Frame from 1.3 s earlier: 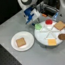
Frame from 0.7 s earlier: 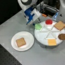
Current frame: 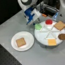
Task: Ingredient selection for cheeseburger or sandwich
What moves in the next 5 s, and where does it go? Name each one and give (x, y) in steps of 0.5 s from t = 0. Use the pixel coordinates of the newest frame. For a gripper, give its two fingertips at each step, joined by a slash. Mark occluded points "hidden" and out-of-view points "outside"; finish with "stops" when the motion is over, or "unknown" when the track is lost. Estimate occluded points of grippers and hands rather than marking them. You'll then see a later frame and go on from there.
green lettuce leaf: (38, 27) (38, 26) (37, 25) (35, 24) (29, 24) (23, 25) (20, 28) (17, 33) (16, 37) (18, 39) (19, 41)
robot gripper: (36, 26)/(40, 23) (35, 25)/(38, 23) (35, 23)/(37, 23) (34, 22)/(35, 21) (28, 22)/(29, 22) (22, 22)/(23, 22) (18, 25)/(20, 25) (15, 31)/(16, 31) (15, 34)/(16, 35) (16, 37)/(17, 37) (17, 38)/(18, 38)

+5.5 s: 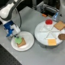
green lettuce leaf: (18, 40) (19, 41) (20, 42) (21, 44) stops
robot gripper: (17, 38)/(18, 38) (17, 38)/(18, 38) (17, 39)/(19, 39) (17, 39)/(20, 38) (16, 36)/(20, 35) (16, 33)/(20, 32) (19, 29)/(23, 29) (24, 25)/(30, 27) (32, 22)/(40, 25) (38, 23)/(47, 26) (41, 24)/(50, 27)

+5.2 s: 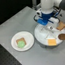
brown burger patty: (62, 37) (62, 37) (62, 37) (62, 37) (62, 37) (62, 37) (62, 36) (63, 33) (62, 27) stops
yellow cheese slice: (52, 42) (52, 42) (52, 42) (52, 42) (52, 42) (52, 42) (54, 42) (57, 41) (61, 38) stops
robot gripper: (43, 25)/(51, 28) (44, 26)/(53, 29) (44, 27)/(53, 30) (45, 28)/(54, 32) (45, 29)/(55, 32) (45, 29)/(55, 32) (45, 30)/(54, 32) (44, 31)/(54, 31) (44, 31)/(53, 30) stops

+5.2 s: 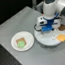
brown burger patty: (62, 27) (62, 28) (63, 30) (63, 31) stops
yellow cheese slice: (61, 38) (61, 38) (60, 40) (59, 40) stops
robot gripper: (44, 31)/(53, 30) (43, 31)/(53, 30) (43, 29)/(53, 30) (42, 29)/(52, 30) (41, 27)/(51, 29) (38, 23)/(49, 25) (37, 23)/(47, 25) (35, 21)/(44, 24) (36, 20)/(45, 24) (37, 20)/(45, 23) (38, 20)/(45, 22)

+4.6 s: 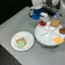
robot gripper: (37, 20)/(45, 23) (38, 20)/(45, 21) (39, 20)/(45, 20) (40, 20)/(45, 20) (40, 21)/(45, 20) stops

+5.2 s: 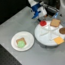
red tomato slice: (43, 23) (43, 23) (43, 23) (43, 23) (43, 23) (43, 23) (43, 23) (43, 23) (43, 23) (43, 23) (44, 23)
robot gripper: (40, 21)/(45, 20) (40, 22)/(44, 20) (40, 21)/(44, 20) (40, 21)/(44, 20) (40, 21)/(44, 19) (41, 21)/(45, 19) (41, 21)/(45, 20) (41, 21)/(46, 20) (41, 22)/(46, 21) (41, 22)/(46, 22) (42, 22)/(44, 22)

